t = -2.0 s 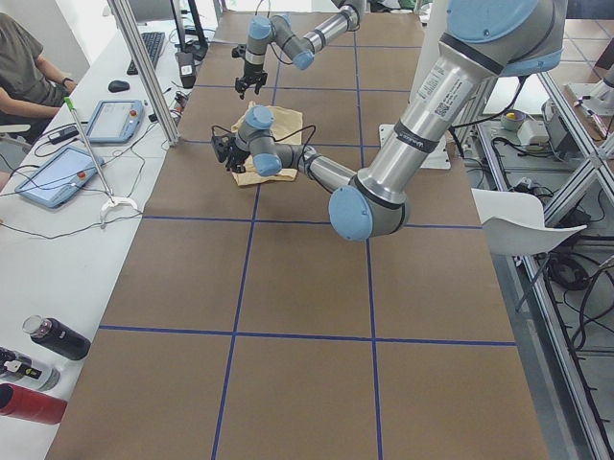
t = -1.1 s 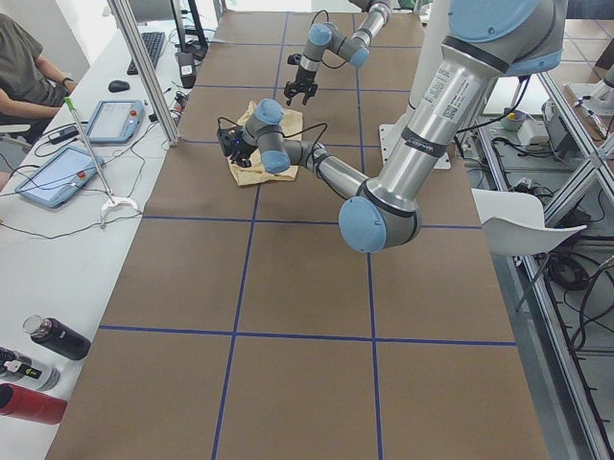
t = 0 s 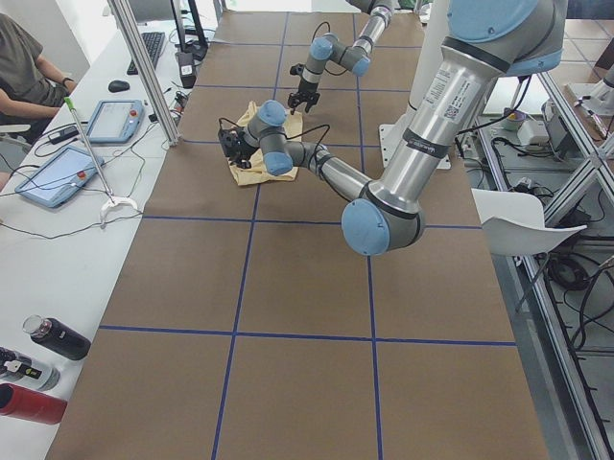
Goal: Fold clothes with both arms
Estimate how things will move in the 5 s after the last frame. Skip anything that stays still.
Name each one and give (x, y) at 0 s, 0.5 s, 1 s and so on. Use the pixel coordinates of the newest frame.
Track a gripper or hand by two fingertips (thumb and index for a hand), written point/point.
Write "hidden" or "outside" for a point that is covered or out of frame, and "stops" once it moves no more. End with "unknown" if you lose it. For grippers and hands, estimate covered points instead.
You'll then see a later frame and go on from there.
pale yellow garment: (268, 145) (268, 145) (269, 145) (285, 142) (305, 138) (325, 134) stops
robot's left gripper: (233, 165)/(231, 161) (233, 167)/(232, 163) (235, 164)/(233, 160) (244, 151)/(242, 147) (253, 144)/(252, 140) (263, 147)/(262, 144) (298, 162)/(296, 157) (318, 168)/(316, 164) (317, 173)/(314, 168) stops
robot's right gripper: (292, 115)/(305, 113) (294, 116)/(300, 116) (300, 112)/(300, 112) (331, 103)/(331, 103) (370, 107)/(370, 107) (363, 107)/(373, 101) (320, 86)/(336, 80) (301, 76)/(316, 69) (300, 77)/(315, 69) (299, 78)/(314, 71) (297, 81)/(312, 74)

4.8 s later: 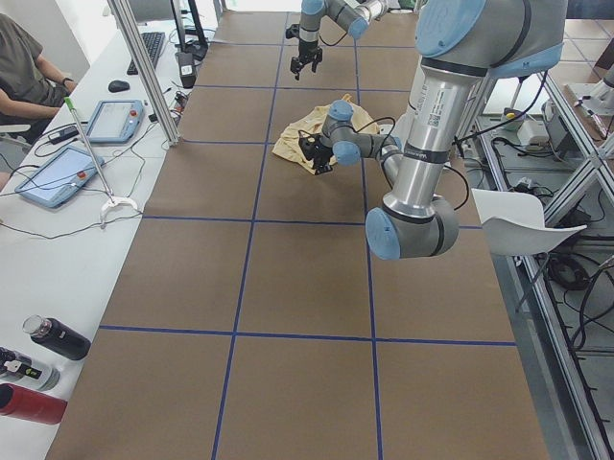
pale yellow garment: (326, 134) (326, 134) (326, 134) (326, 134) (323, 136) (313, 140) (296, 150) (284, 156) (281, 155) (277, 155) (275, 154)
robot's left gripper: (317, 174)/(314, 169) (318, 175)/(315, 170) (318, 175)/(316, 170) (317, 172)/(317, 172) (310, 166)/(310, 165) (278, 156)/(278, 156) (238, 153)/(238, 153) (218, 156)/(219, 151) (230, 163)/(231, 151) (246, 169)/(246, 157) (248, 171)/(249, 158)
robot's right gripper: (298, 80)/(313, 73) (297, 81)/(312, 74) (297, 82)/(312, 74) (297, 82)/(312, 74) (296, 81)/(311, 74) (295, 79)/(310, 72) (294, 77)/(309, 70) (288, 81)/(304, 75) (282, 88)/(297, 83) (289, 101)/(304, 97) (306, 117)/(323, 116)

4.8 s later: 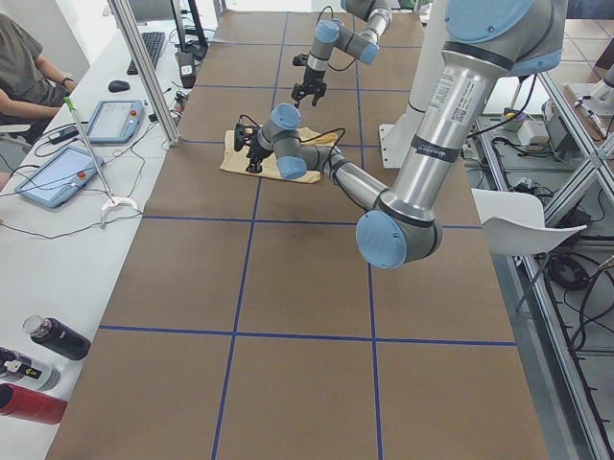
pale yellow garment: (275, 154) (275, 154) (275, 154) (276, 154) (278, 153) (280, 152) (282, 150) stops
robot's left gripper: (248, 171)/(249, 158) (249, 170)/(249, 157) (250, 167)/(250, 154) (251, 163)/(251, 151) (252, 163)/(252, 150) (252, 163)/(252, 150) (265, 153)/(263, 140) (312, 148)/(305, 132) (338, 160)/(327, 142) (338, 168)/(328, 154) (336, 171)/(327, 159)
robot's right gripper: (296, 109)/(312, 106) (317, 126)/(334, 125) (322, 136)/(338, 135) (323, 140)/(337, 139) (326, 141)/(334, 140) (330, 139)/(330, 139) (333, 126)/(334, 126) (334, 121)/(334, 121) stops

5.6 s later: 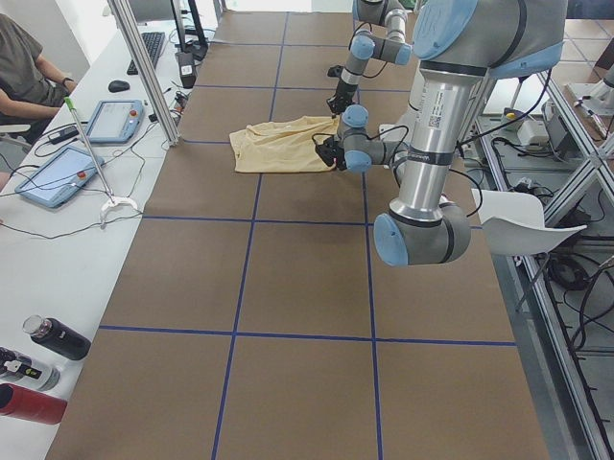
pale yellow garment: (285, 147) (285, 147) (285, 147) (286, 145) (289, 143) (292, 141) (295, 139) (291, 140) (286, 142) (283, 144) (280, 146)
person's hand: (74, 86)/(73, 92) (74, 86)/(73, 92) (74, 86)/(73, 92) (69, 80)/(69, 85) (58, 65)/(61, 71) (52, 62)/(56, 68) (50, 70)/(54, 74) stops
robot's left gripper: (335, 169)/(328, 161) (335, 169)/(329, 162) (332, 166)/(332, 165) (332, 163)/(332, 163) (336, 153)/(335, 153) (344, 138)/(344, 138) (330, 132)/(330, 132) (300, 137)/(300, 137) (280, 142)/(279, 142) (255, 152)/(255, 152) (234, 162)/(229, 148)
robot's right gripper: (334, 120)/(334, 120) (333, 120)/(334, 120) (333, 119)/(334, 119) (332, 119)/(333, 119) (335, 112)/(336, 112) (347, 106)/(347, 106) (332, 97)/(332, 97) (305, 98)/(306, 97) (286, 107)/(286, 107) (268, 113)/(270, 112) (241, 113)/(256, 110)

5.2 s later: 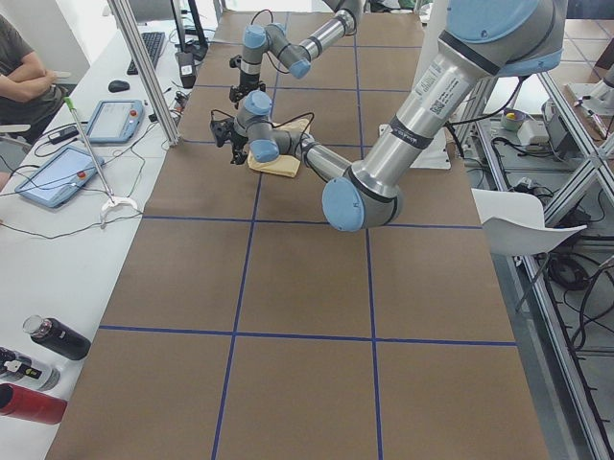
person's hand: (51, 72)/(56, 77) (51, 72)/(56, 77) (51, 72)/(56, 77) (51, 72)/(56, 77) (55, 72)/(60, 77) (59, 73)/(64, 78) (63, 74)/(68, 78) (64, 80)/(69, 85) (65, 88)/(68, 93) (66, 96)/(68, 101) (66, 96)/(68, 101)
robot's left gripper: (233, 163)/(226, 142) (242, 167)/(243, 144) (243, 188)/(254, 167) (233, 236)/(253, 215) (241, 278)/(262, 253) (254, 289)/(272, 262) (261, 296)/(277, 267) (269, 289)/(284, 259) (280, 292)/(295, 262) (272, 291)/(288, 261) (273, 291)/(287, 261)
robot's right gripper: (238, 109)/(256, 105) (244, 75)/(258, 70) (257, 39)/(266, 33) (271, 14)/(273, 6) (283, 4)/outside (286, 9)/(284, 1) (289, 12)/(287, 4) (300, 12)/(298, 4) (307, 11)/(305, 4) stops

